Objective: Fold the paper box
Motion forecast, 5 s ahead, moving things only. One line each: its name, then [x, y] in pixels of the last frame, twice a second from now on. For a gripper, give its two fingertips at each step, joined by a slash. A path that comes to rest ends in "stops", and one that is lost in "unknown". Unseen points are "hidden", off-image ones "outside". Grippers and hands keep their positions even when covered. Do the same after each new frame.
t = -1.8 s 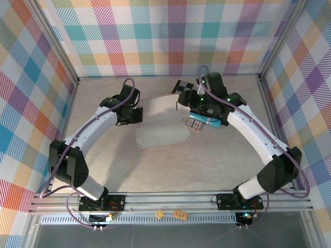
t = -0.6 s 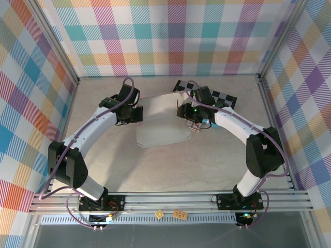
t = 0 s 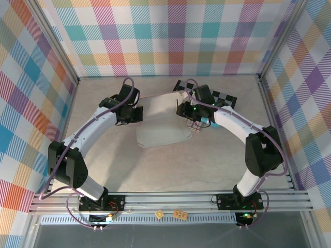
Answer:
pink and white paper box: [163, 119] [162, 121] [163, 119] [165, 102] [168, 92] [168, 92] [168, 93] [167, 94] [166, 96] [168, 98] [170, 99]
robot's left gripper: [138, 118]/[138, 118] [138, 117]/[138, 117] [137, 118]/[138, 118] [142, 105]/[142, 105] [151, 105]/[151, 105] [152, 106]/[152, 106] [153, 106]/[153, 106] [153, 107]/[154, 107] [152, 109]/[152, 109] [152, 109]/[152, 109] [152, 112]/[152, 112]
robot's right gripper: [177, 113]/[183, 115] [172, 115]/[178, 117] [171, 114]/[177, 116] [200, 69]/[204, 73] [201, 77]/[202, 82] [193, 72]/[194, 76] [189, 73]/[190, 76] [185, 77]/[188, 79] [183, 81]/[186, 82] [179, 86]/[183, 85] [181, 89]/[185, 87]

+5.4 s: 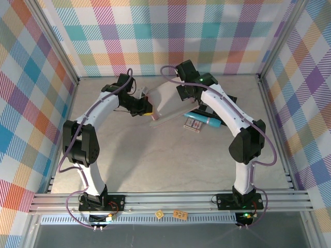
pink and white paper box: [172, 101] [174, 100] [173, 99] [176, 103] [178, 106] [178, 109] [180, 107] [183, 106] [183, 106] [183, 107] [175, 121]
robot's left gripper: [154, 113]/[154, 113] [155, 111]/[155, 111] [154, 110]/[154, 110] [154, 110]/[154, 110] [155, 110]/[155, 110] [154, 111]/[154, 111] [155, 108]/[155, 108] [158, 109]/[158, 109] [158, 109]/[159, 109] [158, 110]/[158, 110] [156, 121]/[156, 121]
robot's right gripper: [187, 90]/[187, 90] [189, 90]/[192, 88] [191, 88]/[191, 88] [190, 82]/[196, 80] [189, 82]/[198, 80] [192, 94]/[196, 93] [196, 89]/[197, 89] [199, 88]/[200, 88] [200, 89]/[200, 89] [198, 90]/[198, 90] [193, 107]/[194, 107]

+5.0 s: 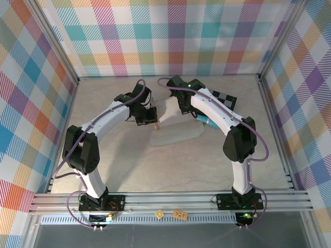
pink and white paper box: [175, 121] [172, 127] [170, 133] [169, 132] [169, 133] [169, 134] [169, 136] stops
robot's left gripper: [155, 122]/[156, 122] [152, 134]/[154, 134] [152, 131]/[154, 130] [151, 132]/[152, 131] [151, 132]/[151, 132] [147, 134]/[150, 134] [148, 134]/[148, 134] [143, 135]/[149, 134] [144, 137]/[151, 136] [145, 136]/[150, 135] [148, 134]/[148, 134]
robot's right gripper: [193, 107]/[194, 107] [188, 119]/[189, 119] [188, 122]/[188, 122] [187, 123]/[188, 123] stops

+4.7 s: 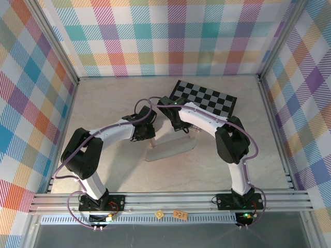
pink and white paper box: [169, 138] [168, 138] [168, 138] [169, 139] [169, 139] [169, 139] [168, 140] [167, 140] [168, 139] [166, 137] [161, 135]
robot's left gripper: [146, 135]/[149, 134] [148, 134]/[148, 134] [145, 137]/[150, 136] [144, 137]/[151, 135] [147, 139]/[152, 137] [149, 139]/[150, 138] [148, 139]/[149, 139] [148, 139]/[148, 139] [142, 140]/[150, 138] [136, 126]/[146, 122] [123, 110]/[133, 104]
robot's right gripper: [186, 124]/[187, 124] [186, 124]/[186, 124] [186, 124]/[187, 124] [186, 124]/[187, 124] [186, 124]/[187, 124] [186, 124]/[187, 124] [186, 125]/[186, 124] [186, 125]/[187, 125] [187, 126]/[188, 126] [187, 128]/[188, 127] [183, 142]/[183, 142]

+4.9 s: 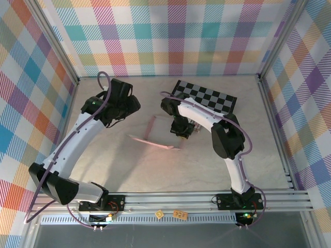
pink and white paper box: [161, 135] [159, 137] [159, 138] [159, 138] [159, 138] [158, 139] [160, 139] [159, 137] [156, 134] [153, 129] [152, 125]
robot's left gripper: [125, 110]/[135, 105] [121, 115]/[132, 110] [127, 127]/[138, 122] [115, 125]/[122, 120] [128, 144]/[128, 144] [141, 144]/[141, 144] [143, 143]/[143, 142] [144, 139]/[144, 139] [147, 129]/[147, 129] [156, 117]/[156, 117] [146, 107]/[150, 102]
robot's right gripper: [184, 138]/[185, 138] [174, 153]/[175, 154] [169, 144]/[177, 153] [179, 120]/[185, 124] [183, 130]/[185, 131] [178, 135]/[180, 135] [174, 137]/[177, 137] [173, 138]/[175, 139] [175, 146]/[177, 147] [165, 151]/[167, 153] [164, 147]/[168, 153]

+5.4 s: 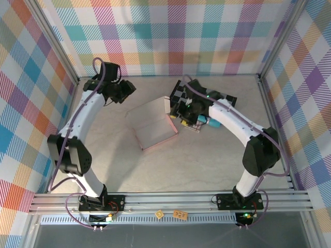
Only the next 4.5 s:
pink and white paper box: [152, 125] [152, 125] [152, 125] [153, 123] [154, 120] [155, 118] [152, 116] [153, 116] [154, 111] [155, 111]
robot's left gripper: [127, 96]/[133, 91] [123, 123]/[132, 120] [125, 125]/[133, 124] [128, 122]/[134, 121] [131, 120]/[133, 120] [133, 118]/[133, 118] [133, 112]/[133, 112] stops
robot's right gripper: [173, 116]/[181, 121] [171, 103]/[179, 101] [166, 109]/[174, 106] [167, 106]/[174, 103] [169, 105]/[172, 104] [169, 103]/[170, 103] [169, 103]/[169, 103] [169, 103]/[172, 102] [171, 96]/[178, 92] [167, 97]/[173, 92]

